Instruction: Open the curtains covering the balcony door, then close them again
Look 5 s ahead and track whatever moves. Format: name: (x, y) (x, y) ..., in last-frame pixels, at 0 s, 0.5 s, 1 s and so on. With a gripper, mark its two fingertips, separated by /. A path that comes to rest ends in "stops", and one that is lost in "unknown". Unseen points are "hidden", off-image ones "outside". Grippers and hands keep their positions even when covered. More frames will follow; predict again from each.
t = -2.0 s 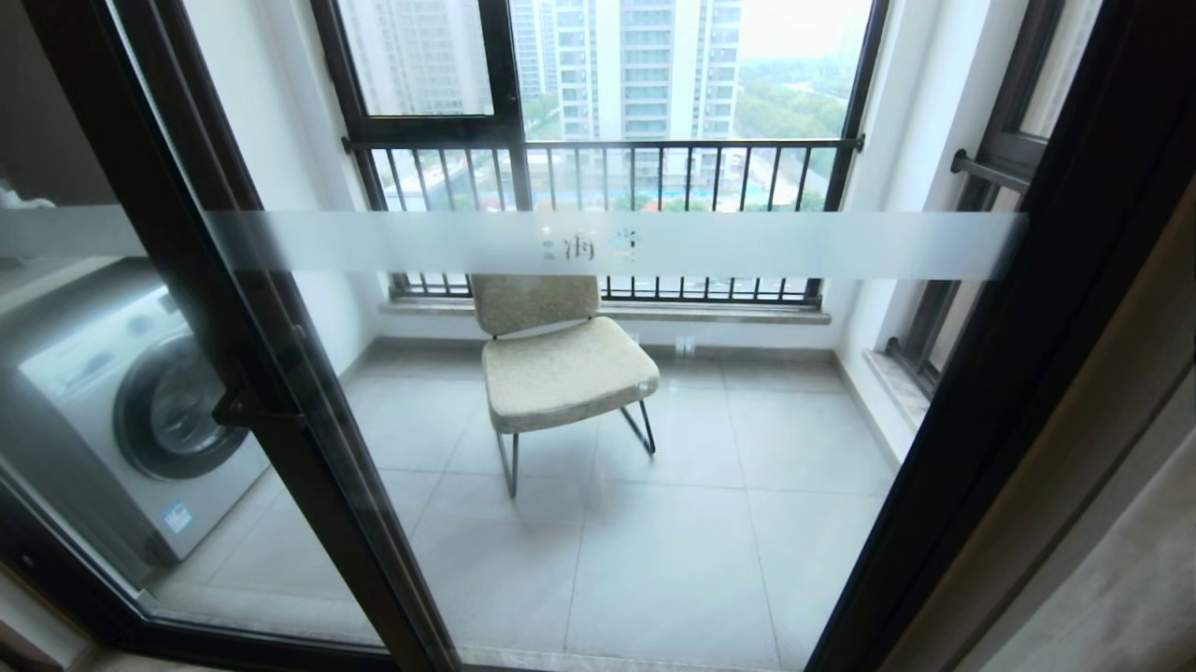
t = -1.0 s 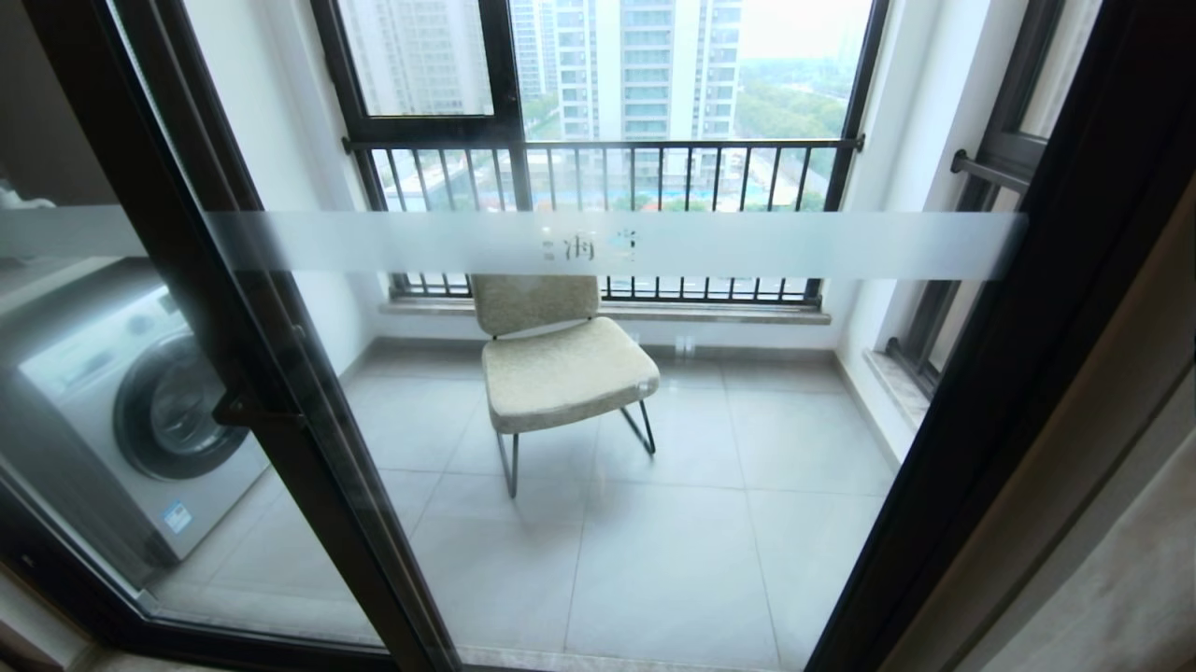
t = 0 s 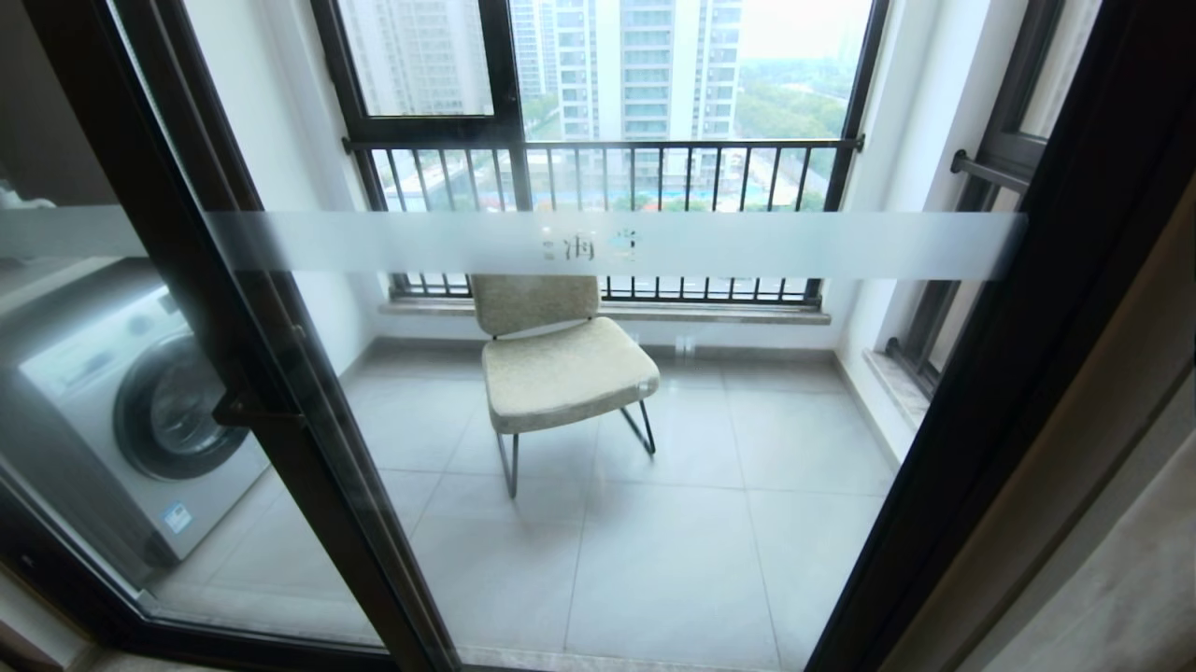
white sheer curtain: (1118, 567) (1118, 567) (1118, 567) (1118, 567) (1118, 567) (1118, 567) (1118, 567) (1113, 557) (1103, 532) (1089, 510) (1075, 488)

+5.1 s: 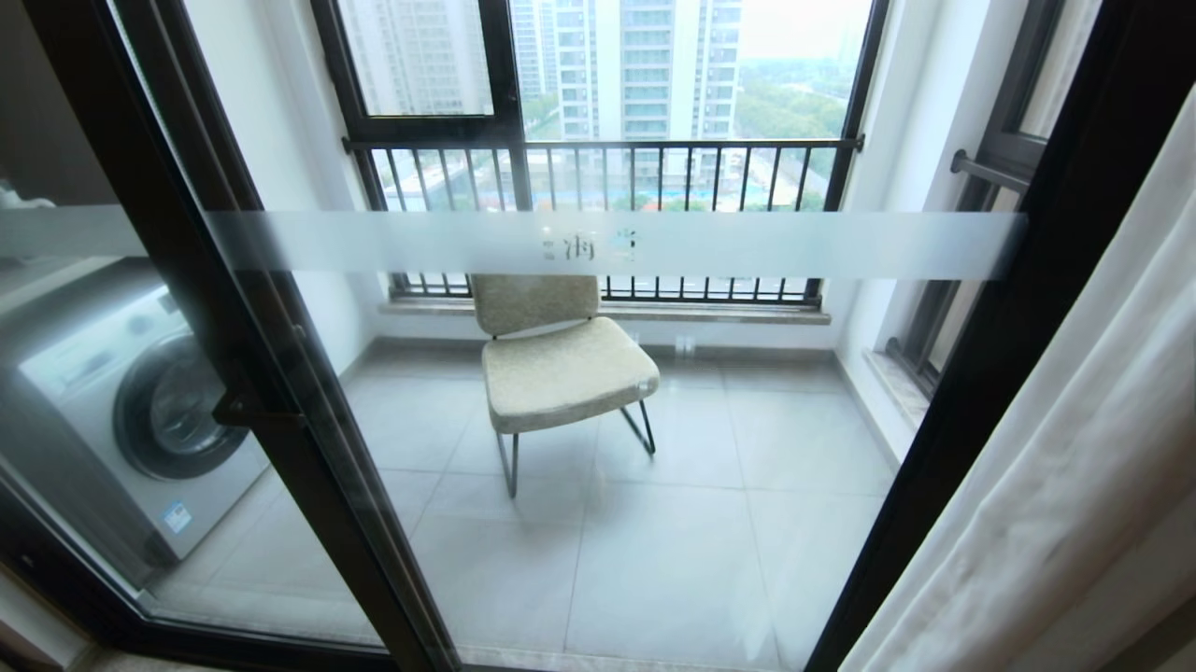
white sheer curtain: (1073, 485) (1077, 487) (1081, 489) (1082, 486) (1097, 497) (1115, 516) (1104, 532) (1091, 534) (1104, 536) stops

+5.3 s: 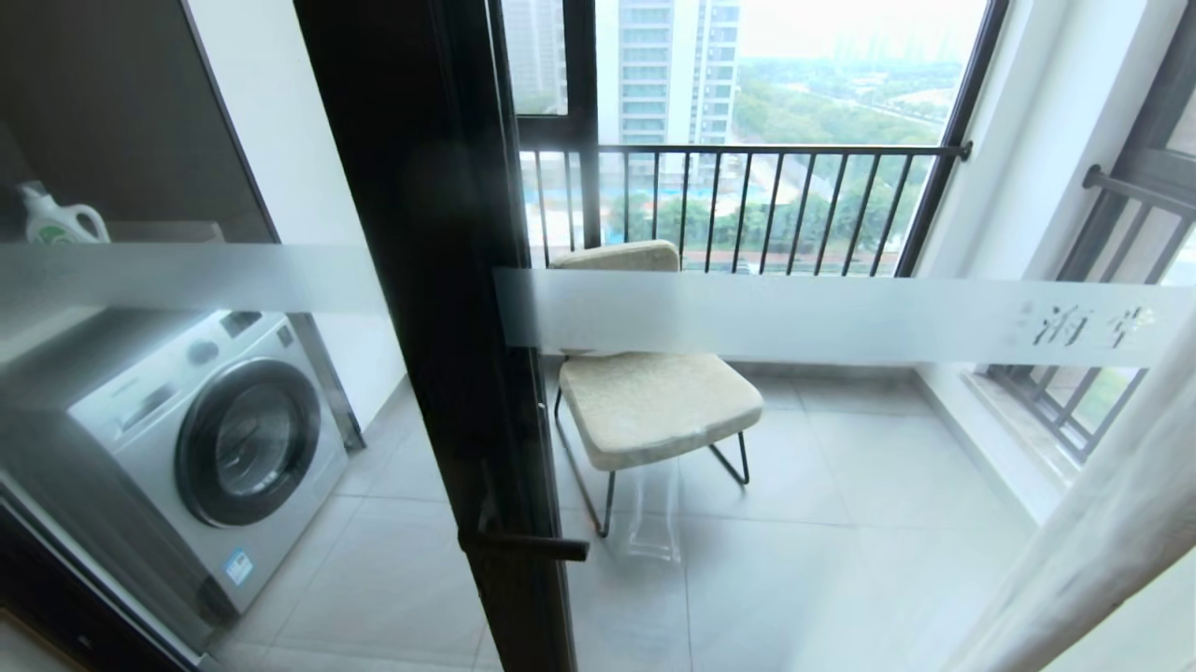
white sheer curtain: (1106, 526) (1103, 523) (1102, 525) (1100, 521) (1107, 529) (1110, 534) (1106, 533) (1097, 526) (1085, 496) (1071, 446) (1056, 396)

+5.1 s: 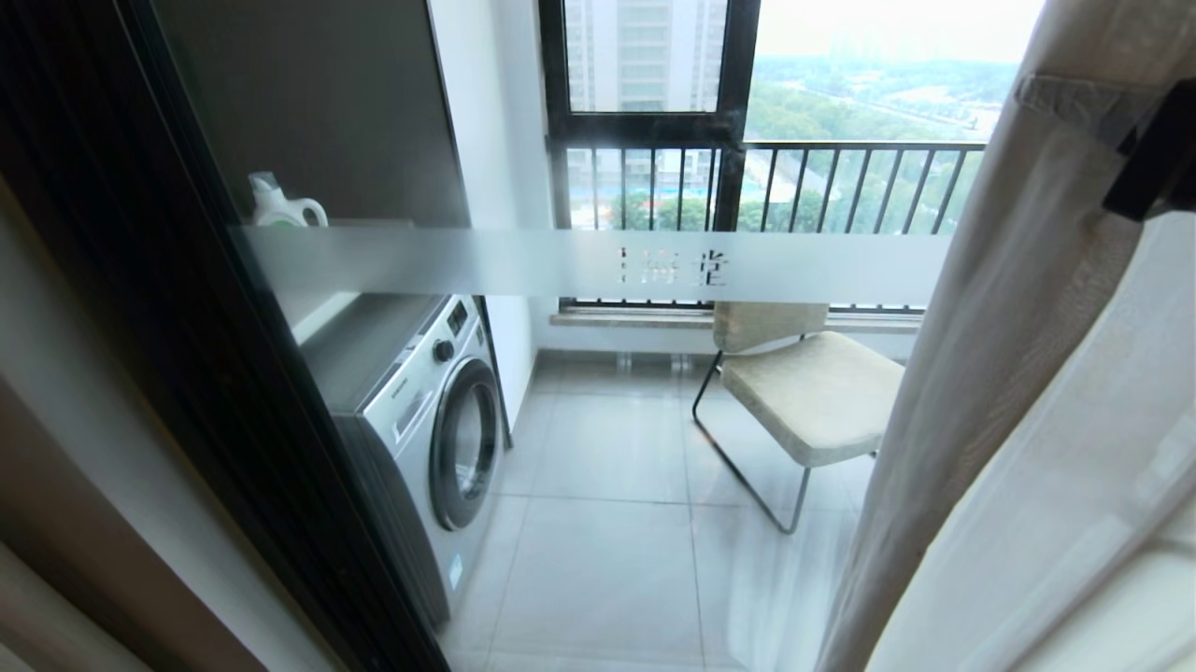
white sheer curtain: (1052, 383) (1035, 385) (1019, 388) (1038, 405) (1067, 458) (1102, 539) (1120, 569) (1128, 597) (1132, 608) (1141, 613) (1147, 618)
right gripper: (1019, 93)/(1030, 82) (1040, 97)/(1051, 86) (1061, 101)/(1073, 90) (1077, 104)/(1088, 93) (1086, 106)/(1097, 95) outside outside outside outside outside outside

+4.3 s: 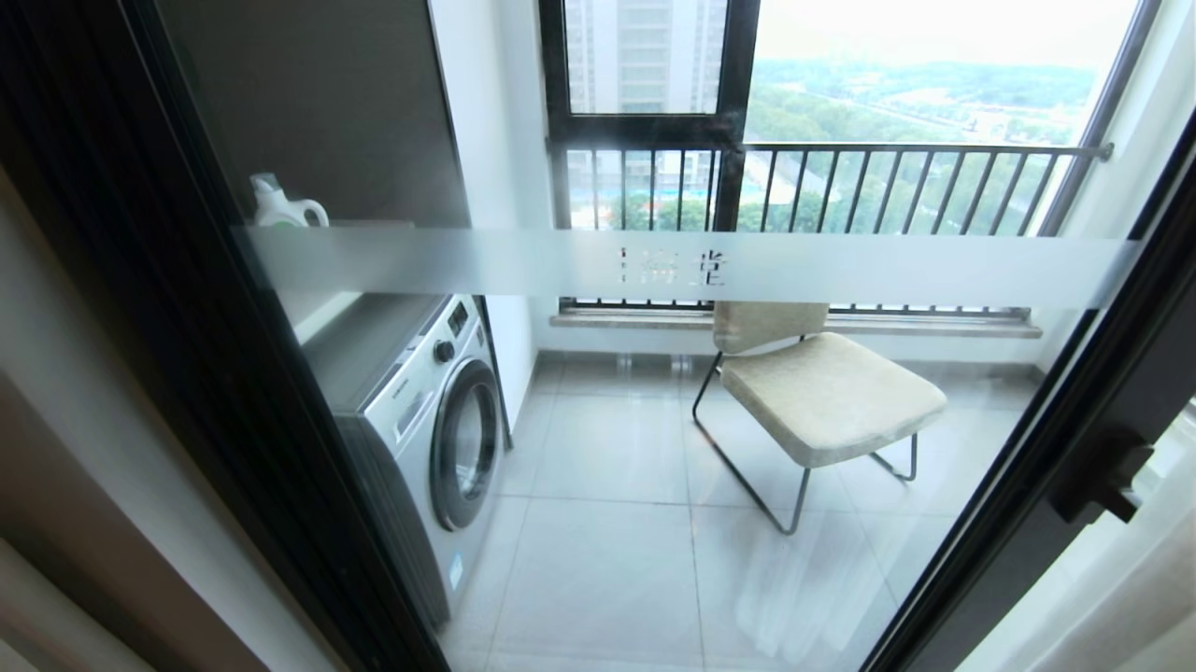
white sheer curtain: (1134, 609) (1147, 618) (1147, 618) (1147, 618) (1147, 618) (1146, 617) (1140, 612) (1163, 639) hidden hidden hidden

